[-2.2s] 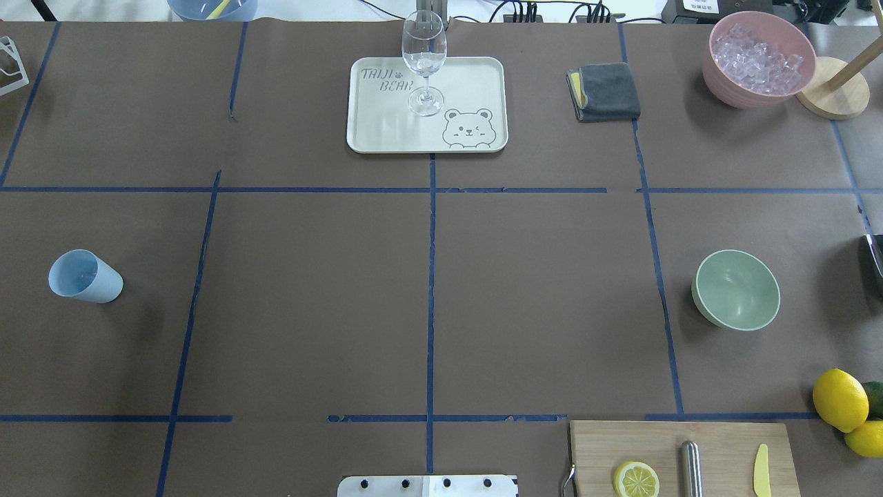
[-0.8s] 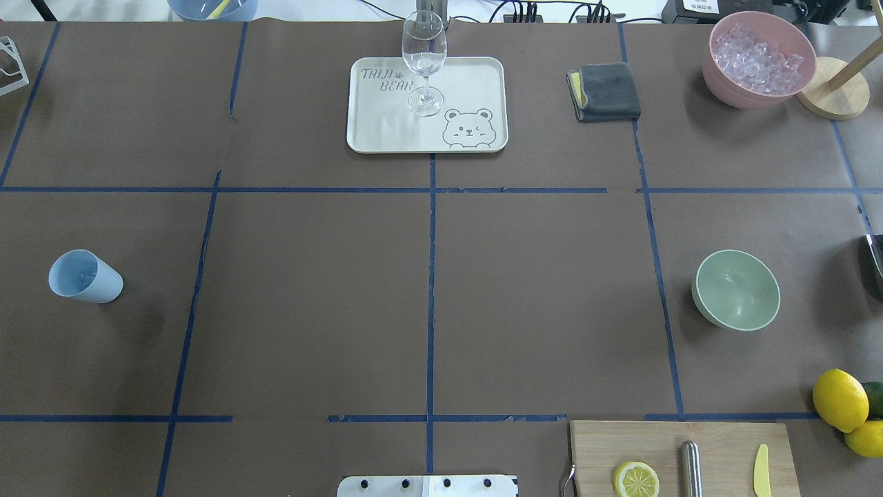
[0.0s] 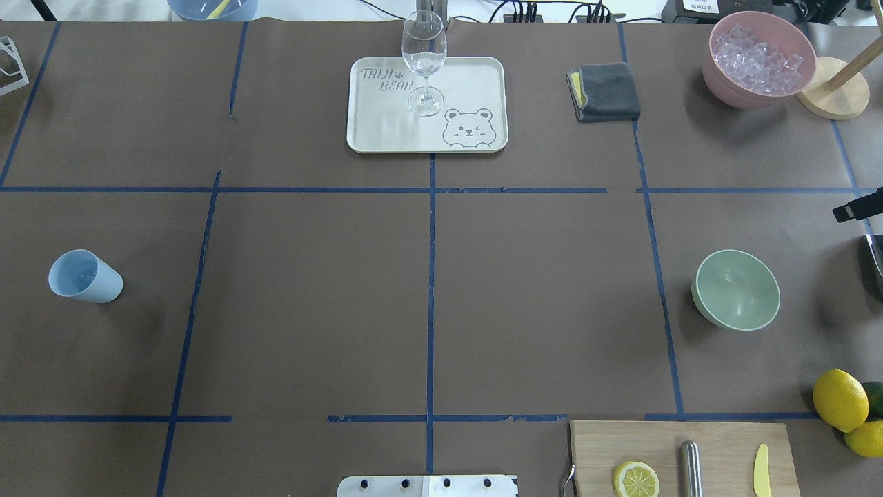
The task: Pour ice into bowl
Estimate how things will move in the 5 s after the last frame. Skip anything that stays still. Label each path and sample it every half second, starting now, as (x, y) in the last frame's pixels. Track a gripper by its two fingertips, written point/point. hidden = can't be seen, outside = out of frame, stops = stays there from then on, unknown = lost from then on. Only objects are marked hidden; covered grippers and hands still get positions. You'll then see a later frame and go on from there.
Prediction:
green bowl: (735, 290) (735, 290) (735, 290) (734, 294) (733, 299) (679, 259) (573, 242) (460, 236) (384, 246) (381, 260) (381, 261)
robot's right gripper: (837, 216)/(880, 200) (812, 259)/(854, 251) (774, 285)/(810, 282) (752, 297)/(780, 294) (762, 298)/(769, 297) (717, 263)/(719, 263) (606, 228)/(608, 228) (497, 244)/(499, 244) (423, 256)/(426, 256) (417, 268)/(423, 270) (407, 224)/(455, 232)

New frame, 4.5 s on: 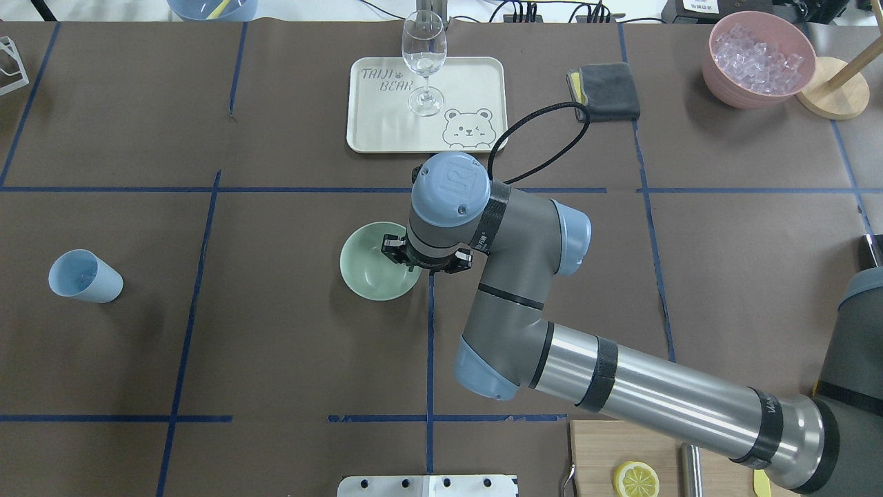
robot's left gripper: outside outside outside outside outside outside outside/(34, 148) (0, 198)/(50, 213) (6, 232)/(60, 242) (23, 264)/(77, 274) (36, 279)/(88, 288)
robot's right gripper: (415, 267)/(426, 269) (409, 219)/(459, 227) (537, 139)/(593, 139) (763, 113)/(813, 96) outside outside outside outside outside outside outside

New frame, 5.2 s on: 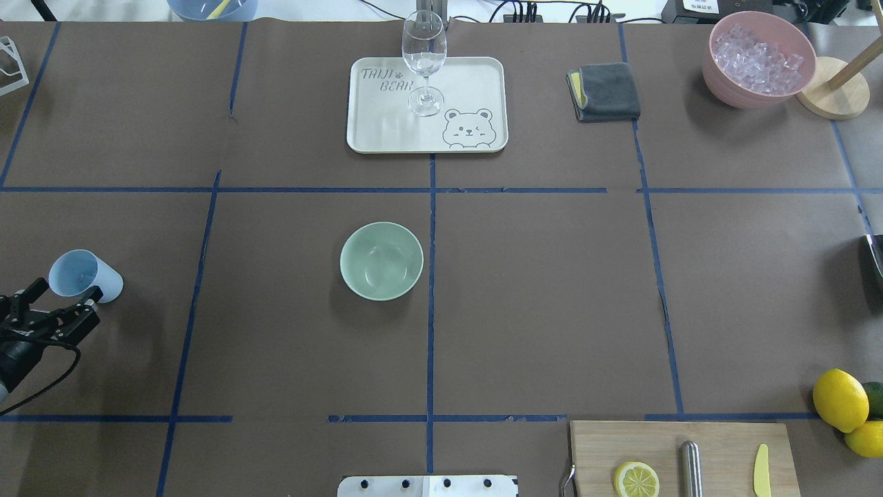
light blue cup: (86, 276) (89, 275) (90, 275) (90, 275) (90, 275) (90, 275) (96, 272) (166, 241) (238, 208) (299, 187) (319, 213)
robot's left gripper: (47, 282)/(99, 289) (74, 281)/(124, 287) (72, 280)/(122, 286) (71, 279)/(121, 285) (76, 275)/(125, 280) (85, 273)/(128, 277) (96, 268)/(132, 275) (133, 223)/(168, 240) (232, 175)/(263, 201) (287, 164)/(311, 194) (315, 187)/(330, 218)

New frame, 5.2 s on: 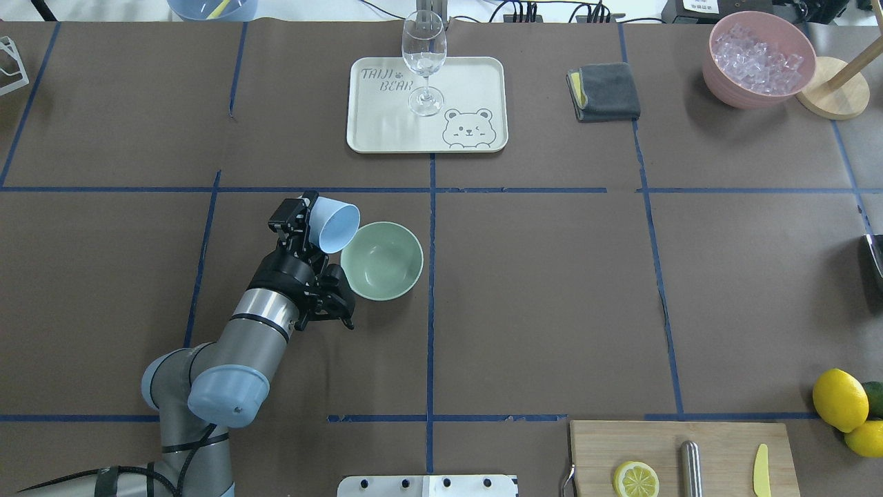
light blue cup: (328, 224) (330, 230) (332, 223) (334, 215) (336, 207) (327, 201) (315, 195) (268, 194) (194, 206) (102, 216) (90, 224)
robot's left gripper: (315, 193)/(326, 222) (322, 200)/(322, 226) (334, 198)/(324, 221) (341, 191)/(322, 210) (341, 181)/(323, 201) (331, 152)/(329, 179) (300, 164)/(323, 195) (257, 178)/(293, 200) (194, 206)/(228, 217) (104, 215)/(139, 222) (84, 223)/(120, 228)

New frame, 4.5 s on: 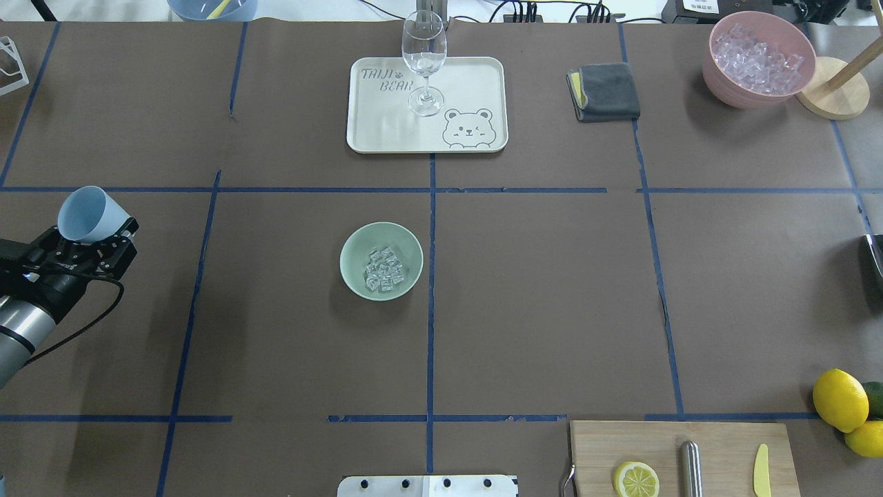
light blue cup: (95, 217) (90, 224) (84, 231) (79, 239) (85, 246) (84, 253) stops
robot's left gripper: (101, 214)/(137, 222) (83, 224)/(119, 229) (79, 230)/(115, 235) (78, 237)/(114, 242) (85, 245)/(120, 250) (76, 248)/(122, 254) (51, 233)/(103, 237) (49, 220)/(102, 226) (55, 183)/(108, 204) outside/(35, 140) outside

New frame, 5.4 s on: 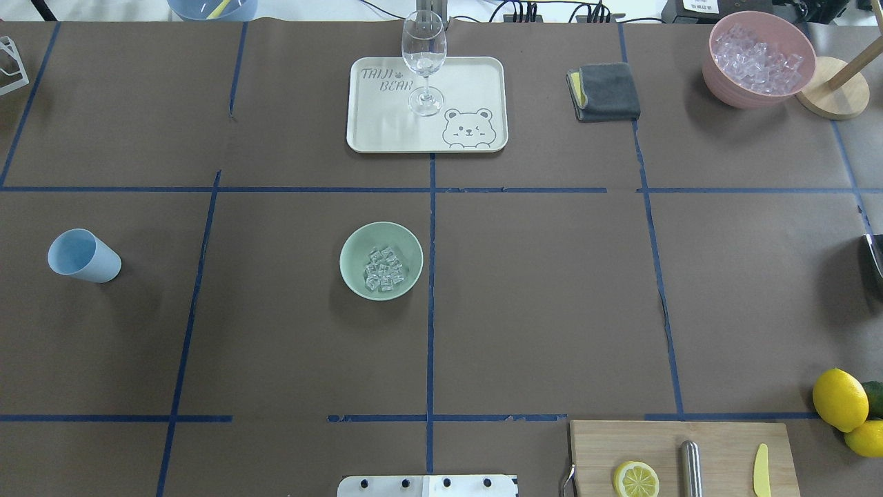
green bowl: (381, 261) (381, 261) (381, 261) (381, 261) (381, 261) (381, 261) (381, 261) (389, 251) (410, 228) (468, 212) (589, 199)
ice cubes: (384, 268) (384, 268) (384, 268) (384, 268) (384, 268) (384, 268) (384, 268) (391, 259) (408, 237) (460, 220) (574, 210)
robot's right gripper: outside outside (756, 199)/(805, 190) (559, 209)/(613, 208) (418, 222)/(474, 228) (398, 250)/(450, 254) (400, 266)/(447, 269) (424, 250)/(428, 250) (434, 230)/(436, 230) (506, 213)/(508, 214) (645, 194)/(647, 193)

